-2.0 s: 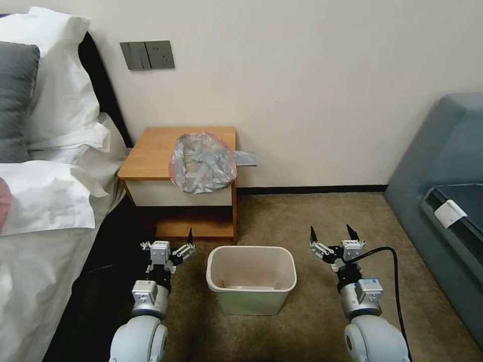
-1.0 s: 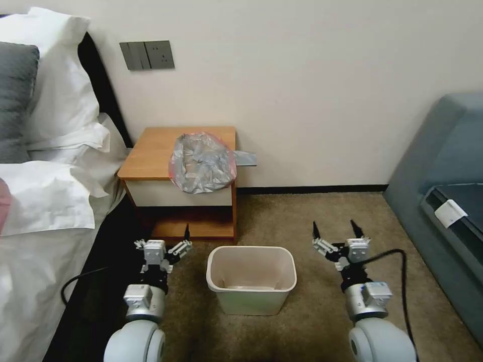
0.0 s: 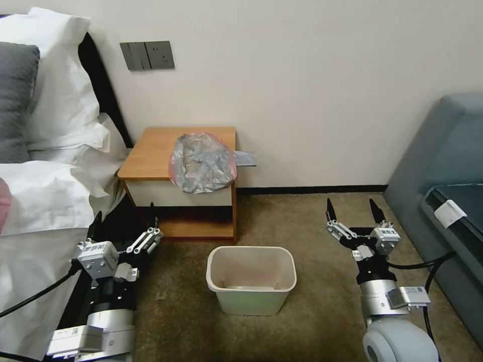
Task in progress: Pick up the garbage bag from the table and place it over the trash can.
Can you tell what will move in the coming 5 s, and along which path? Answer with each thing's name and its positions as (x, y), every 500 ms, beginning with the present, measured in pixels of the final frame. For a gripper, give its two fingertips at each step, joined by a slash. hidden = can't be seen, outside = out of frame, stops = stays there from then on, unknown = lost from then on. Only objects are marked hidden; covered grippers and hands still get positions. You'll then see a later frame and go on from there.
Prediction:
gray plastic garbage bag: (205, 162) (205, 162) (205, 162) (205, 162) (205, 162) (205, 162) (204, 162) (203, 177) (208, 203) (215, 232) (223, 260)
robot's left gripper: (101, 213)/(152, 204) (101, 213)/(151, 203) (99, 225)/(148, 214) (101, 232)/(149, 221) (101, 237)/(150, 226) (101, 240)/(149, 229) (102, 238)/(150, 228) (103, 235)/(152, 226) (108, 227)/(156, 219) (108, 218)/(157, 210) (105, 213)/(155, 205)
robot's right gripper: (371, 202)/(329, 201) (354, 196)/(321, 192) (316, 184)/(293, 176) (274, 177)/(263, 160) (259, 164)/(257, 142) (248, 167)/(245, 149) (243, 162)/(242, 155) (244, 169)/(244, 168) (247, 209)/(247, 209) (261, 253)/(261, 253) (278, 263)/(268, 256)

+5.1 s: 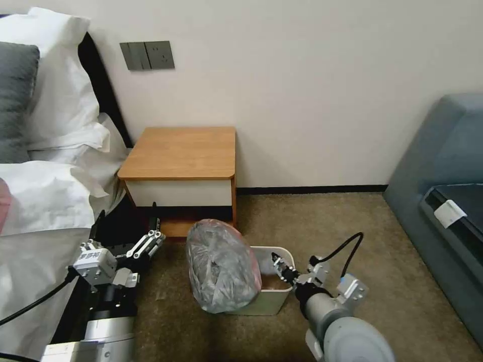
gray plastic garbage bag: (224, 266) (225, 266) (226, 266) (227, 266) (231, 267) (235, 267) (237, 267) (236, 267) (225, 255) (212, 240) (208, 236)
beige plastic trash can: (251, 279) (251, 279) (251, 279) (251, 279) (251, 279) (251, 279) (251, 279) (251, 279) (243, 262) (233, 242) (230, 235)
robot's left gripper: (105, 212)/(155, 204) (129, 217)/(175, 213) (172, 241)/(205, 241) (196, 253)/(211, 253) (196, 261)/(212, 261) (204, 263)/(219, 263) (203, 259)/(218, 257) (206, 266)/(219, 265) (212, 262)/(214, 262) (189, 240)/(192, 239) (181, 229)/(184, 228)
robot's right gripper: (283, 265)/(271, 256) (328, 240)/(302, 221) (346, 225)/(316, 209) (345, 231)/(316, 215) (342, 235)/(313, 219) (343, 237)/(314, 220) (341, 243)/(312, 227) (341, 245)/(312, 229) (338, 232)/(309, 218) (279, 236)/(249, 235) (246, 237)/(214, 239)

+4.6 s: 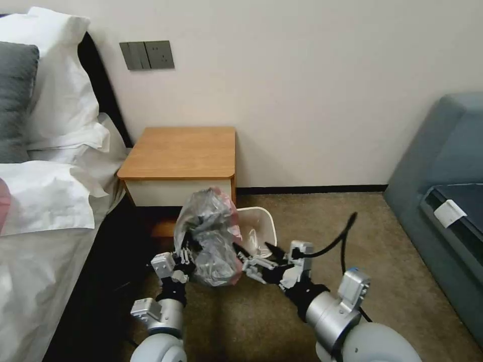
gray plastic garbage bag: (209, 238) (208, 235) (205, 233) (206, 232) (205, 231) (202, 232) (198, 232) (201, 219) (207, 219) (212, 219) (215, 219)
beige plastic trash can: (231, 238) (230, 235) (229, 234) (230, 234) (229, 233) (226, 231) (221, 232) (214, 229) (216, 227) (218, 226) (221, 226)
robot's left gripper: (183, 234)/(186, 233) (181, 228)/(184, 228) (177, 224)/(180, 223) (177, 222)/(180, 221) (176, 220)/(179, 219) (175, 220)/(178, 220) (168, 227)/(171, 226) (161, 232)/(164, 231) (157, 229)/(160, 228) (167, 219)/(170, 218) (168, 215)/(171, 215)
robot's right gripper: (266, 245)/(235, 246) (246, 238)/(214, 238) (244, 242)/(213, 236) (238, 240)/(211, 235) (229, 235)/(211, 231) (221, 230)/(221, 230) (228, 228)/(227, 228) (252, 215)/(252, 215) (263, 212)/(246, 215) (253, 175)/(228, 182) (263, 181)/(253, 190)

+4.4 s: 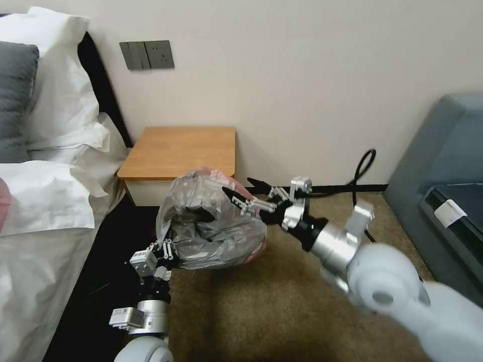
beige plastic trash can: (217, 225) (220, 226) (223, 226) (225, 227) (226, 227) (227, 225) (229, 224) (225, 219) (220, 216) (220, 216) (218, 210)
robot's right gripper: (250, 181)/(225, 189) (263, 180)/(251, 189) (259, 188)/(252, 198) (250, 189)/(246, 195) (246, 189)/(246, 190) (245, 167)/(245, 167) (255, 174)/(255, 174) (264, 189)/(264, 189) (265, 180)/(263, 181) (281, 163)/(267, 163) (285, 184)/(261, 163)

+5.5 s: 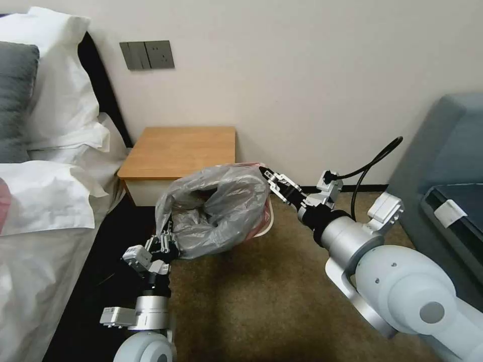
gray plastic garbage bag: (214, 210) (213, 209) (214, 211) (214, 208) (214, 201) (211, 201) stops
beige plastic trash can: (218, 210) (218, 209) (216, 209) (216, 206) (216, 200) (213, 200) stops
robot's right gripper: (279, 185)/(262, 170) (267, 177)/(264, 174) (269, 181)/(269, 181) (270, 190)/(270, 189) (269, 171)/(269, 171) (271, 179)/(265, 176) (282, 199)/(273, 179) (273, 210)/(267, 183) (265, 201)/(261, 185) (261, 201)/(258, 191) (261, 197)/(261, 197)

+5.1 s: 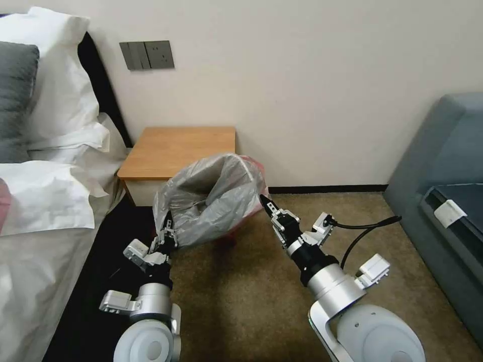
gray plastic garbage bag: (210, 199) (210, 197) (212, 195) (210, 196) (210, 196) (211, 195) (211, 195) (212, 195) (213, 198) (214, 203) (214, 208)
robot's right gripper: (261, 198)/(261, 198) (265, 203)/(265, 203) (268, 195)/(268, 195) (280, 203)/(278, 196) (268, 204)/(271, 181) (264, 202)/(267, 177) (260, 191)/(261, 178) (265, 190)/(265, 190) (274, 198)/(274, 198) (279, 196)/(279, 196) (293, 217)/(281, 212)

